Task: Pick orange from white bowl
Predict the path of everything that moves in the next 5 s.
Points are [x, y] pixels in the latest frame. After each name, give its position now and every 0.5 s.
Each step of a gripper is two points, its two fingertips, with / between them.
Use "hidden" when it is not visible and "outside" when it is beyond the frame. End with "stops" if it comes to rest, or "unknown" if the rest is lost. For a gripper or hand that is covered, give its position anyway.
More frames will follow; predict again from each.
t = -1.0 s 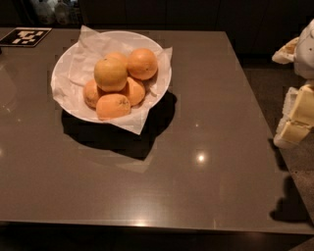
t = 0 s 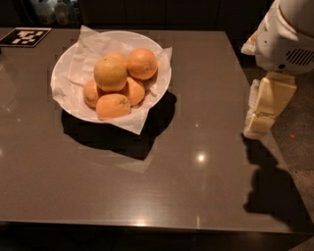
robot gripper: [251, 135]/[244, 51] [224, 126]/[224, 42] [202, 118]/[206, 36] [187, 113]/[195, 33] [160, 109]/[170, 34] [134, 105]/[146, 35] [127, 98]/[141, 34] [116, 89]/[133, 31] [109, 80]/[127, 29] [103, 83]/[123, 35] [96, 85]/[119, 40]

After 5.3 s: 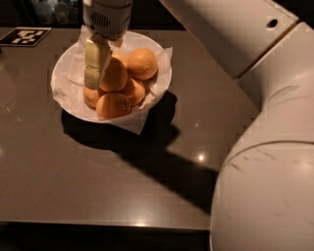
yellowish orange: [111, 75] [111, 75] [111, 75] [111, 75] [111, 75] [111, 75] [109, 73] [107, 69] [105, 60] [110, 62] [119, 70]
robot gripper: [91, 87]/[116, 44] [94, 87]/[118, 48] [101, 87]/[123, 51] [101, 91]/[123, 56] [101, 92]/[123, 57] [104, 87]/[120, 61] [104, 83]/[118, 60] [101, 80]/[116, 57] [100, 73]/[114, 49] [105, 76]/[119, 50] [113, 85]/[128, 55]

